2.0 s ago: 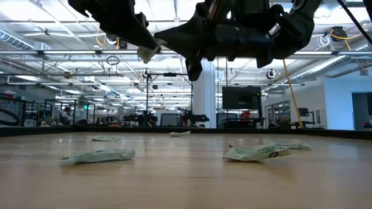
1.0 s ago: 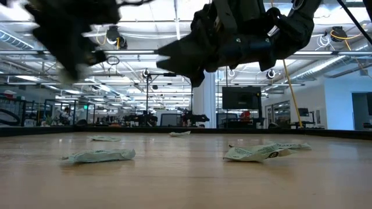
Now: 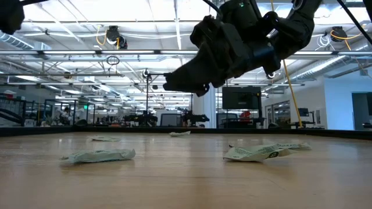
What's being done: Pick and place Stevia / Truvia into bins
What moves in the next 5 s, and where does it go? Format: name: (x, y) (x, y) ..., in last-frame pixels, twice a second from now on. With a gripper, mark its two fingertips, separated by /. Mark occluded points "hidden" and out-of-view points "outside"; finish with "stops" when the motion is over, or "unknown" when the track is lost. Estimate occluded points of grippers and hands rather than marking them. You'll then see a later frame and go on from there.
pale green sweetener packet: (180, 134) (180, 134) (180, 134) (181, 134) (173, 133) (161, 96) (155, 81) (147, 64) (146, 63) (142, 70) hidden
robot's left gripper: outside (38, 95)/(31, 94) (79, 100)/(77, 101) (80, 101)/(79, 101) (83, 100)/(82, 100) (114, 88)/(112, 87) (143, 56)/(139, 54) (150, 72)/(143, 72) (150, 70)/(148, 70) (144, 76)/(143, 76) outside
robot's right gripper: (168, 80)/(166, 87) (177, 106)/(180, 106) (184, 132)/(188, 129) (191, 134)/(191, 133) (183, 133)/(183, 133) (170, 85)/(170, 85) (168, 76)/(168, 76) (157, 53)/(157, 53) (158, 57)/(158, 57) (163, 61)/(162, 68) (180, 87)/(178, 94)

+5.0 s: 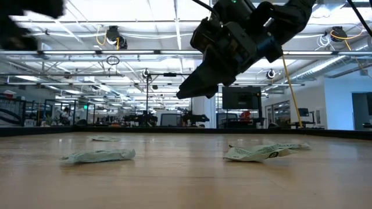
pale green sweetener packet: (288, 147) (288, 147) (288, 147) (288, 147) (287, 146) (280, 138) (246, 103) (212, 69) (185, 40) (188, 35) (189, 34)
robot's left gripper: outside outside outside (27, 92)/(15, 91) (100, 86)/(98, 87) (136, 66)/(136, 63) (154, 48)/(154, 42) (171, 38)/(170, 37) (180, 42)/(180, 43) (182, 38)/(181, 38) (183, 29)/(182, 28)
robot's right gripper: (180, 87)/(178, 94) (179, 86)/(177, 93) (185, 89)/(181, 96) (223, 90)/(218, 96) (279, 143)/(275, 142) (266, 142)/(266, 142) (185, 49)/(185, 50) (181, 37)/(181, 40) (182, 31)/(180, 39) (182, 31)/(180, 39) (179, 28)/(179, 36)

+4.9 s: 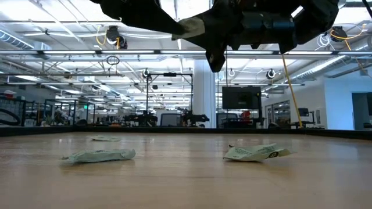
pale green sweetener packet: (189, 28) (187, 69) (185, 143) (179, 137) (148, 108) (117, 78) hidden hidden hidden hidden hidden
pale green sweetener packet: (105, 139) (105, 139) (105, 139) (105, 139) (105, 139) (105, 139) (105, 139) (105, 139) (105, 139) (105, 139) (84, 114)
robot's left gripper: (183, 30)/(182, 29) (183, 31)/(182, 29) (170, 51)/(169, 49) (183, 118)/(181, 119) (180, 143)/(180, 144) (119, 82)/(119, 82) outside outside (18, 91)/(12, 89) (95, 105)/(98, 106) (101, 140)/(104, 139)
robot's right gripper: (180, 28)/(179, 36) (179, 33)/(179, 33) (186, 39)/(185, 46) (223, 99)/(223, 100) (223, 99)/(224, 100) (224, 100)/(225, 101) (223, 99)/(223, 100) (222, 97)/(222, 99) (217, 93)/(218, 94) (222, 100)/(222, 101) (217, 92)/(217, 94)

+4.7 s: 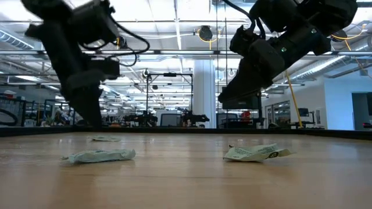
pale green sweetener packet: (105, 139) (71, 98) (37, 57) (16, 32) hidden hidden hidden hidden hidden hidden hidden
pale green sweetener packet: (257, 153) (257, 153) (257, 153) (257, 153) (257, 153) (257, 153) (257, 153) (257, 153) (232, 140) (188, 105) (174, 84)
robot's left gripper: (98, 128)/(100, 128) (96, 144)/(98, 144) (98, 121)/(98, 121) outside outside outside (31, 79)/(24, 74) (87, 62)/(83, 54) (119, 42)/(116, 34) (138, 47)/(138, 41) (149, 70)/(150, 61)
robot's right gripper: (218, 96)/(219, 97) (216, 92)/(217, 94) (216, 91)/(216, 94) (217, 93)/(217, 95) (217, 93)/(217, 95) (217, 65)/(214, 69) (269, 32)/(253, 44) (276, 136)/(253, 140) (267, 154)/(258, 153) (191, 89)/(191, 89) (190, 84)/(190, 84)

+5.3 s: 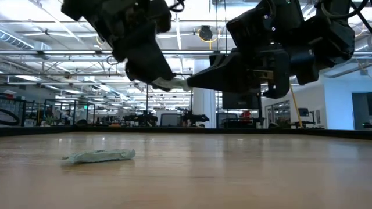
pale green sweetener packet: (172, 84) (171, 85) (118, 89) hidden hidden hidden hidden hidden hidden hidden hidden
pale green sweetener packet: (99, 156) (99, 156) (99, 156) (99, 156) (99, 156) (95, 157) (90, 155) (93, 144) (104, 126) (103, 118) (101, 112)
robot's left gripper: (169, 89)/(170, 78) (180, 88)/(180, 86) (129, 90)/(129, 89) outside outside outside (41, 80)/(39, 78) (99, 50)/(99, 42) (94, 68)/(90, 61) (98, 109)/(92, 110) (111, 109)/(106, 113)
robot's right gripper: (188, 81)/(188, 81) (187, 83)/(187, 82) (188, 94)/(188, 94) (189, 97)/(188, 97) (182, 63)/(178, 66) (129, 111)/(127, 110) (123, 158)/(121, 153) (127, 161)/(126, 161) (128, 125)/(128, 125) (129, 124)/(129, 124) (122, 115)/(122, 115)

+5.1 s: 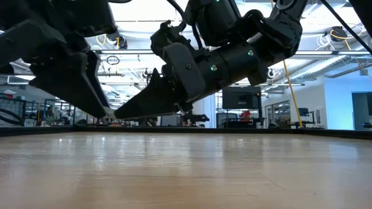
pale green sweetener packet: (100, 111) (99, 110) (86, 121) hidden hidden hidden hidden hidden hidden hidden hidden
robot's left gripper: (108, 111)/(103, 115) (105, 114)/(104, 115) (86, 123)/(85, 124) outside outside outside outside (63, 23)/(61, 15) (68, 51)/(68, 43) (70, 57)/(66, 47) (72, 41)/(63, 31)
robot's right gripper: (122, 115)/(122, 115) (120, 113)/(121, 113) (125, 125)/(129, 125) (134, 140)/(136, 137) (135, 141)/(137, 138) (135, 141)/(137, 138) (185, 71)/(184, 71) (269, 13)/(265, 20) (308, 6)/(299, 15) (315, 20)/(306, 30) (307, 36)/(297, 45)

